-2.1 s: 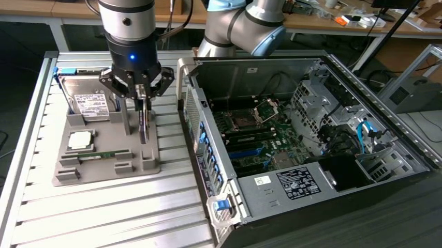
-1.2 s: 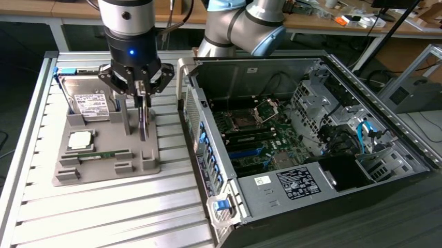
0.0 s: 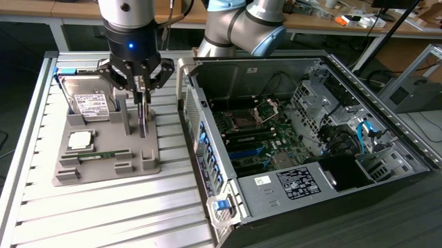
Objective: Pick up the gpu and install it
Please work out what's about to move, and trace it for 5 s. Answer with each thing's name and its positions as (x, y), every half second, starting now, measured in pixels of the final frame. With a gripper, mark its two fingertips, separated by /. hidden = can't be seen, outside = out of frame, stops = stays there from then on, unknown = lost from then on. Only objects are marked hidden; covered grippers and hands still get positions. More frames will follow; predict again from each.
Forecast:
graphics card: (143, 110) (142, 108) (142, 107) (142, 105) (142, 104) (142, 102) (141, 100) (141, 99) (141, 97) stops
black two-finger gripper: (137, 103)/(148, 103) (137, 102)/(148, 101) (136, 100)/(148, 100) (136, 99)/(148, 99) (136, 97)/(147, 97) (136, 96)/(147, 95) (135, 95)/(147, 94) (135, 93)/(147, 93) (135, 92)/(147, 91) stops

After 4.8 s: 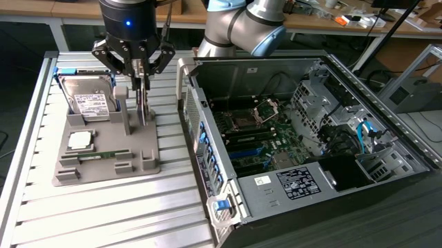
graphics card: (141, 95) (141, 94) (140, 92) (140, 90) (140, 88) (139, 86) (139, 85) (139, 82) (139, 80) (139, 78) (139, 76)
black two-finger gripper: (135, 90)/(147, 89) (135, 88)/(146, 87) (134, 86)/(146, 86) (134, 85)/(146, 84) (133, 83)/(146, 83) (133, 82)/(146, 81) (133, 80)/(146, 79) (133, 77)/(146, 77) (133, 76)/(146, 75) (133, 74)/(146, 73) (133, 72)/(146, 72)

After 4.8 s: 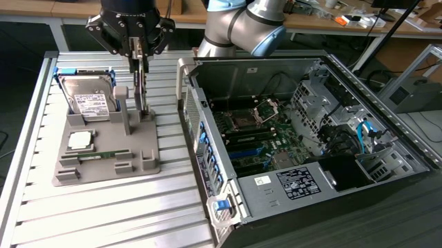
graphics card: (139, 77) (139, 75) (138, 73) (138, 71) (138, 69) (138, 66) (137, 64) (137, 62) (137, 59) (137, 56) (137, 54)
black two-finger gripper: (133, 73)/(146, 72) (132, 71)/(146, 70) (132, 69)/(145, 68) (132, 67)/(145, 66) (132, 65)/(145, 64) (132, 63)/(145, 62) (131, 61)/(145, 60) (131, 58)/(145, 58) (130, 55)/(144, 55) (130, 53)/(144, 53) (130, 51)/(144, 50)

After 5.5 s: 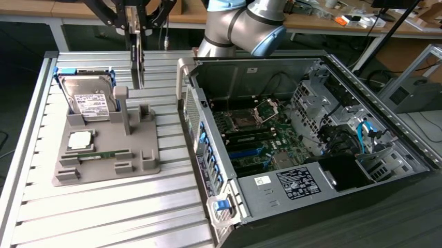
graphics card: (137, 52) (136, 49) (136, 46) (136, 44) (136, 42) (135, 39) (135, 36) (135, 34) (134, 32) (134, 30) (134, 28)
black two-finger gripper: (129, 49)/(144, 48) (129, 46)/(144, 45) (129, 43)/(144, 43) (128, 41)/(144, 40) (128, 39)/(144, 38) (128, 36)/(143, 36) (127, 33)/(143, 33) (127, 31)/(143, 30) (127, 29)/(143, 28) (127, 27)/(143, 26) (126, 25)/(142, 24)

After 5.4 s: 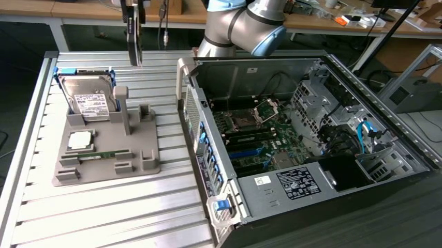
graphics card: (134, 26) (134, 24) (134, 21) (133, 19) (133, 16) (133, 14) (133, 11) (132, 8) (132, 5) stops
black two-finger gripper: (126, 23)/(142, 23) (126, 21)/(142, 20) (126, 18)/(142, 18) (125, 16)/(142, 15) (125, 14)/(142, 13) (125, 12)/(142, 11) (124, 8)/(141, 7) (124, 4)/(141, 3) (124, 1)/(141, 0) outside outside

